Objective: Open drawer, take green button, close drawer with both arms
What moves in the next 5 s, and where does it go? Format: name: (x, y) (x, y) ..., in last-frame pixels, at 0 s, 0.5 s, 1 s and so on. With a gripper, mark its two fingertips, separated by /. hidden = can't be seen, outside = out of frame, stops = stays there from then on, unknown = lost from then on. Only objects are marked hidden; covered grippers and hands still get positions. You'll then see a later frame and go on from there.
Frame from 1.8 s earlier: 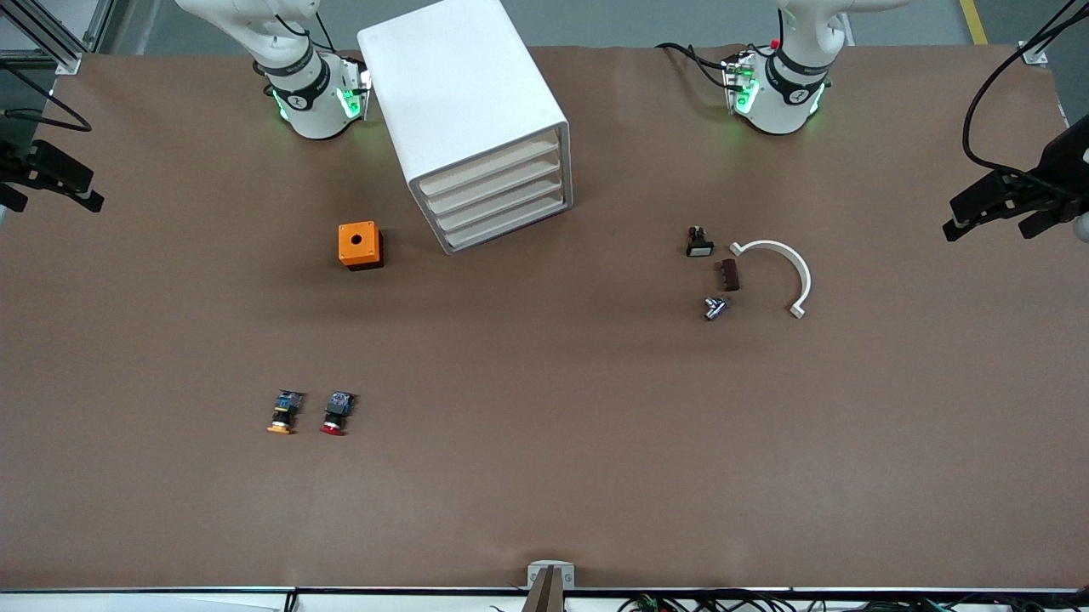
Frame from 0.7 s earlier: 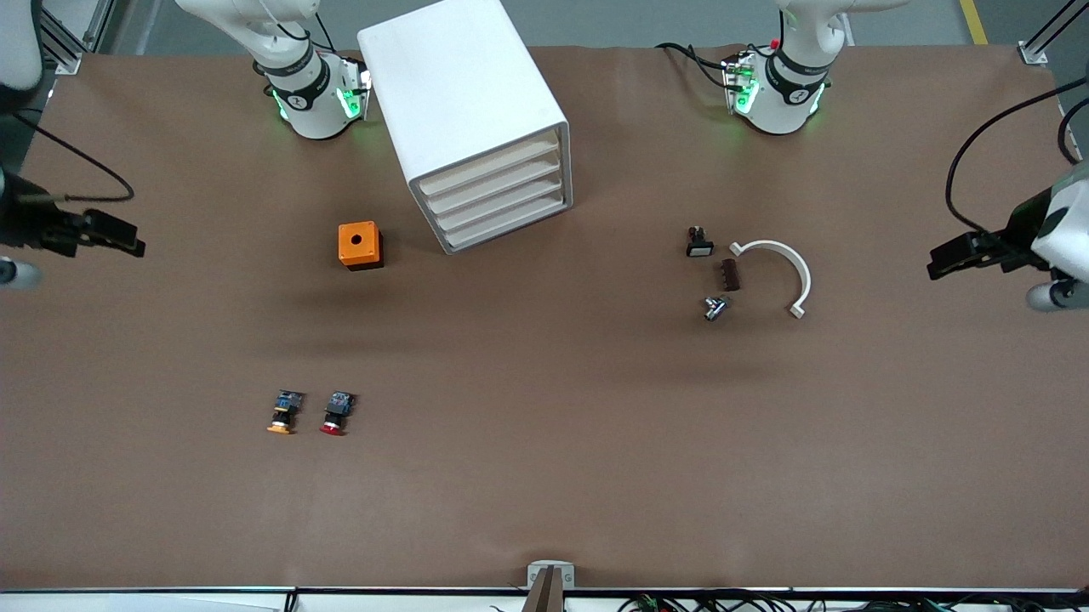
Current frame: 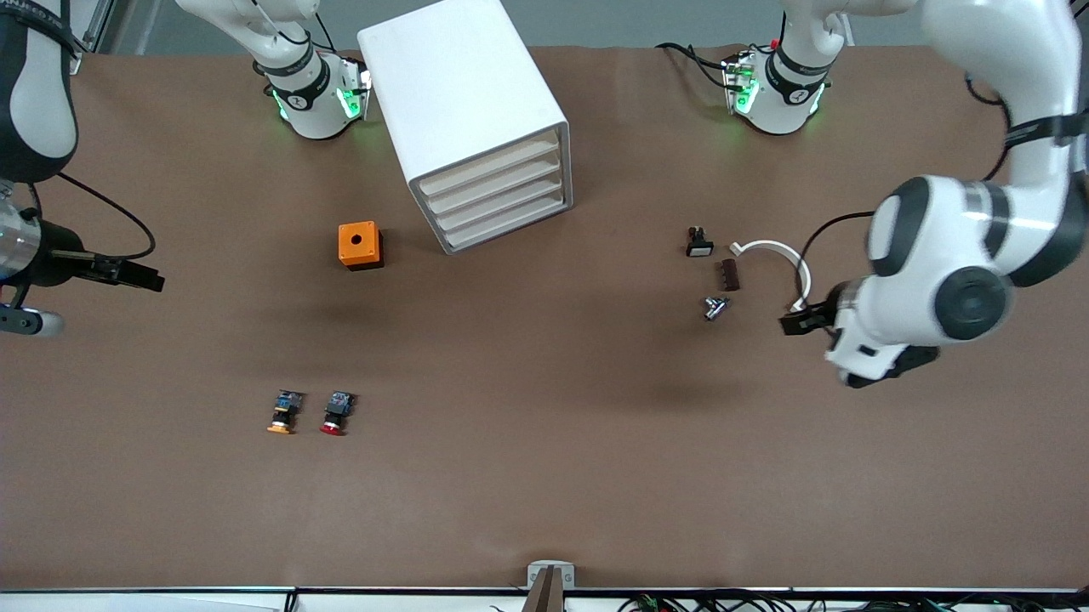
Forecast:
white drawer: (478, 163) (478, 163) (478, 163) (478, 163) (478, 163) (478, 163) (478, 163) (478, 163) (478, 163) (481, 168) (489, 185)
robot's left gripper: (790, 318)/(841, 297) (683, 318)/(724, 287) (606, 302)/(632, 261) (579, 291)/(585, 247) (556, 245)/(557, 212) (551, 211)/(552, 195) (545, 198)/(545, 184) (540, 184)/(540, 174) (540, 180)/(540, 177) (541, 184)/(541, 181) (551, 210)/(551, 206)
robot's right gripper: (101, 274)/(159, 284) (173, 257)/(225, 281) (171, 255)/(222, 280) (173, 253)/(225, 278) (174, 252)/(225, 277) (173, 253)/(225, 277) (180, 252)/(230, 277) (209, 248)/(257, 278) (269, 243)/(315, 276) (341, 230)/(383, 267) (407, 228)/(444, 268)

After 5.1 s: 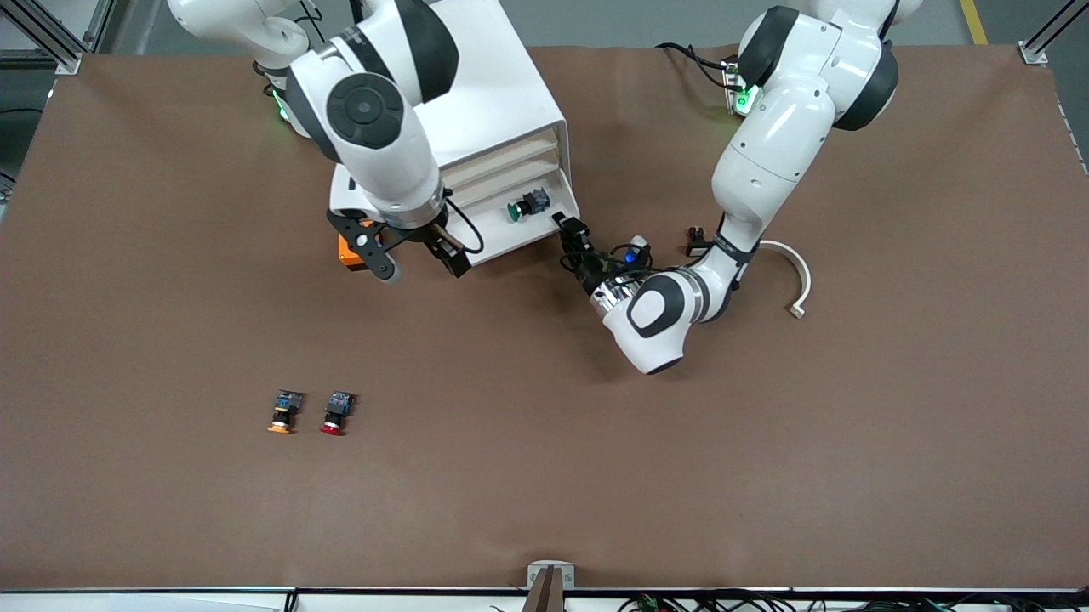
white drawer: (492, 190) (498, 204) (505, 218) stops
green push button: (528, 206) (534, 220) (541, 234) (544, 241) (544, 241) (544, 241) (522, 260) (450, 322) (403, 381) (393, 410) (390, 417)
robot's left gripper: (555, 216)/(555, 212) (573, 242)/(574, 238) (580, 262)/(581, 244) (591, 304)/(602, 269) (611, 319)/(635, 280) (637, 356)/(666, 320) (642, 389)/(676, 357) (627, 392)/(663, 360) (596, 371)/(635, 343) (558, 349)/(600, 327) (525, 319)/(567, 302)
robot's right gripper: (419, 228)/(455, 268) (458, 231)/(490, 270) (508, 224)/(537, 261) (529, 225)/(556, 260) (537, 220)/(560, 252) (544, 224)/(561, 247) (543, 235)/(555, 250) (455, 284)/(474, 295) (402, 366)/(422, 372) (373, 399)/(393, 403) (379, 406)/(399, 410)

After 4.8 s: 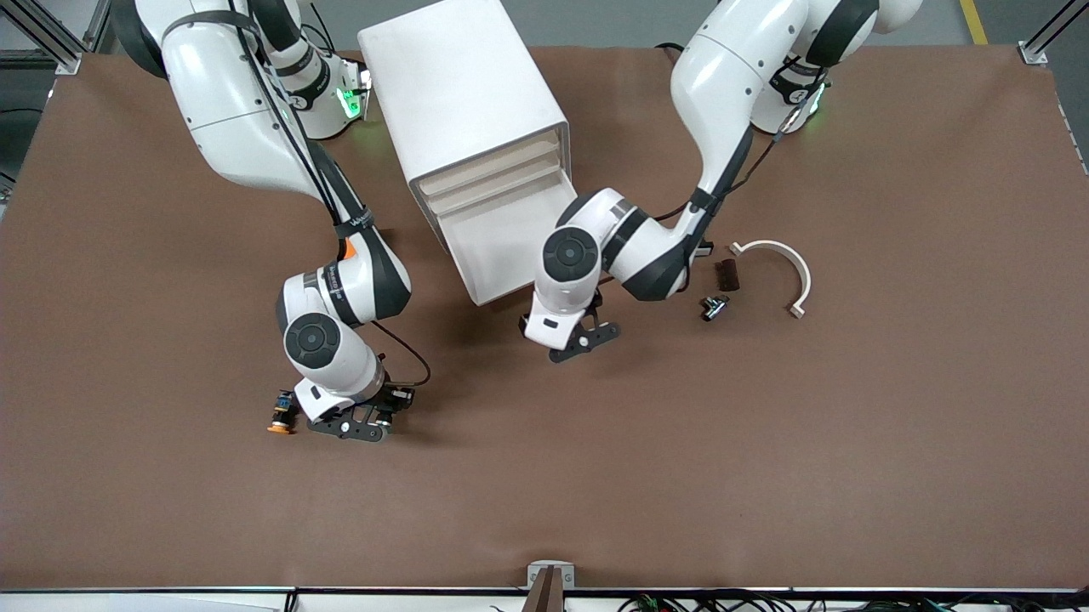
white drawer: (509, 226) (502, 212) (495, 199) (488, 185) (481, 169) stops
robot's left gripper: (538, 330)/(579, 311) (517, 309)/(559, 294) (507, 290)/(548, 274) (490, 264)/(529, 246) (478, 246)/(515, 225) (478, 234)/(512, 210) (478, 235)/(513, 211) (499, 281)/(537, 256) (572, 284)/(621, 258) (749, 232)/(812, 218) (855, 247)/(919, 244)
robot's right gripper: (377, 402)/(396, 406) (379, 409)/(399, 413) (342, 405)/(390, 410) (240, 372)/(295, 373) (148, 324)/(208, 327) (61, 290)/(125, 293) (50, 296)/(117, 297) (57, 268)/(122, 268) (79, 255)/(144, 249) (28, 249)/(98, 247) (41, 244)/(111, 245)

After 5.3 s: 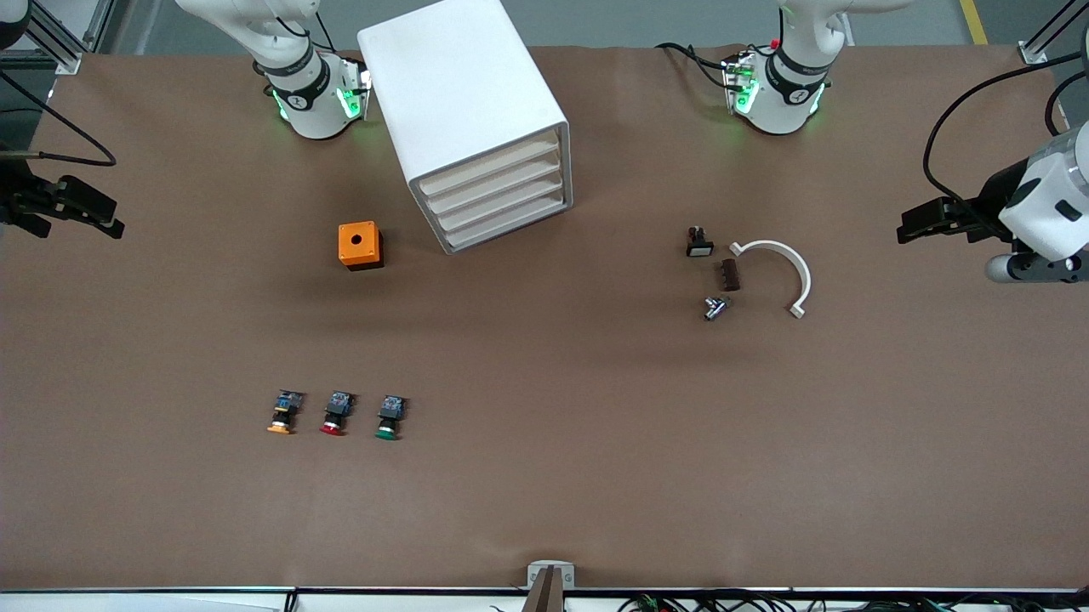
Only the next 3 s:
robot's left gripper: (901, 237)/(965, 235) (908, 244)/(970, 241) (954, 249)/(1023, 246) (954, 258)/(1027, 259) (948, 246)/(1019, 246) stops

